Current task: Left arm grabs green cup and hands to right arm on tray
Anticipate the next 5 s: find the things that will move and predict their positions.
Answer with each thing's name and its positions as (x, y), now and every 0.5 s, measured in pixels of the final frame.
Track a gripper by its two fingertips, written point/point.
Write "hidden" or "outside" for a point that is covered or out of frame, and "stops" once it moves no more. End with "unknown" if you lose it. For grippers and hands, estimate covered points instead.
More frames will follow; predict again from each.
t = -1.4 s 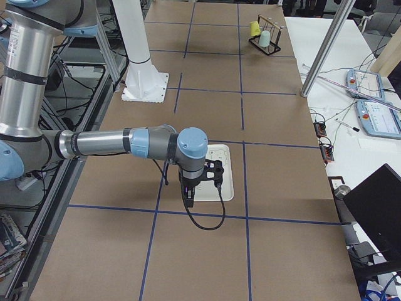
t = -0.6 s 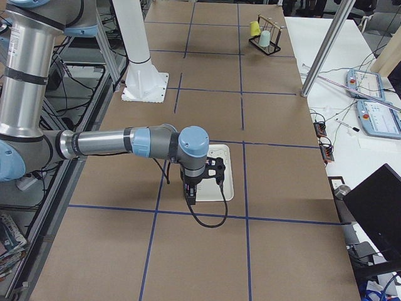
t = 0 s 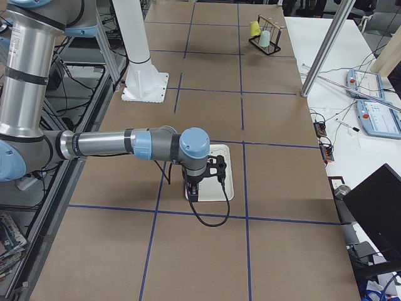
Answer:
pale green cup: (264, 39) (264, 39) (264, 39) (264, 39) (264, 39) (264, 39) (264, 39) (265, 38) (265, 35) (266, 32) (256, 32)
left gripper: (194, 201)/(194, 195) (196, 199)/(196, 192) (197, 196)/(198, 190) (198, 197)/(198, 190) (198, 198)/(198, 191) (198, 198)/(198, 191) (198, 198)/(198, 191) (198, 198)/(198, 191) (198, 198)/(198, 191) (198, 198)/(198, 191) (202, 192)/(202, 186)
right gripper: outside outside (261, 26)/(259, 23) (268, 31)/(264, 28) (271, 33)/(267, 31) (269, 35)/(266, 33) (268, 37)/(264, 35) (266, 38)/(263, 36) (267, 34)/(264, 32) (268, 31)/(265, 29) (258, 30)/(255, 28)

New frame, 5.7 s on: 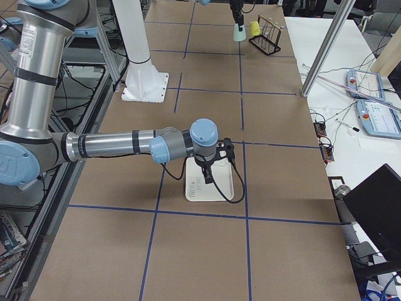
pale green cup: (239, 33) (229, 44) (220, 43) (211, 40) (205, 40) (200, 39) (195, 38) stops
left gripper: (209, 183)/(209, 177) (213, 156)/(212, 150) (210, 109)/(209, 109) (205, 59)/(205, 65) (201, 46)/(201, 54) (197, 39)/(197, 48) (194, 33)/(193, 43) (193, 32)/(192, 42) (192, 32)/(192, 42) (192, 33)/(192, 39) (193, 33)/(193, 36)
right gripper: (241, 31)/(238, 29) (231, 40)/(226, 39) (221, 37)/(217, 41) (211, 33)/(209, 41) (205, 32)/(204, 41) (200, 31)/(199, 41) (195, 31)/(195, 41) stops

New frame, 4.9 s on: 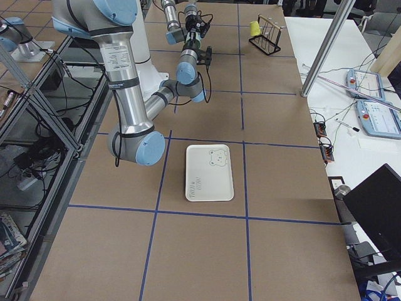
pale green cup: (194, 38) (199, 47) (210, 66) (217, 93) (218, 128) (219, 158) (217, 161) (215, 165) (213, 168) stops
left gripper: (193, 33)/(193, 36) (197, 41)/(197, 44) (207, 60)/(208, 63) (214, 87)/(215, 89) (217, 124)/(217, 123) (218, 156)/(218, 153) (216, 158)/(217, 155) (214, 159)/(215, 157) (214, 159)/(215, 156) (216, 153)/(218, 150) (221, 154)/(222, 149)
right gripper: (195, 30)/(194, 41) (199, 30)/(195, 45) (206, 34)/(199, 48) (214, 40)/(205, 52) (222, 48)/(214, 57) (229, 55)/(222, 61) (230, 54)/(222, 61) (230, 54)/(223, 60) (231, 53)/(223, 59) (232, 51)/(224, 56) (231, 43)/(224, 43)

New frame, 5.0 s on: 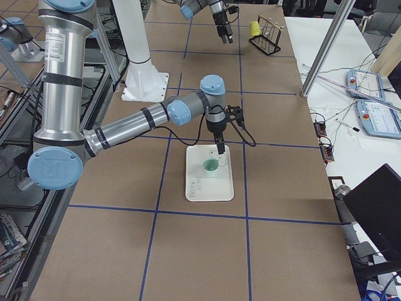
left gripper: (221, 154)/(222, 149) (218, 167)/(219, 162) (216, 181)/(216, 174) (206, 190)/(206, 184) (197, 200)/(197, 194) (194, 206)/(194, 199) (193, 209)/(193, 203) stops

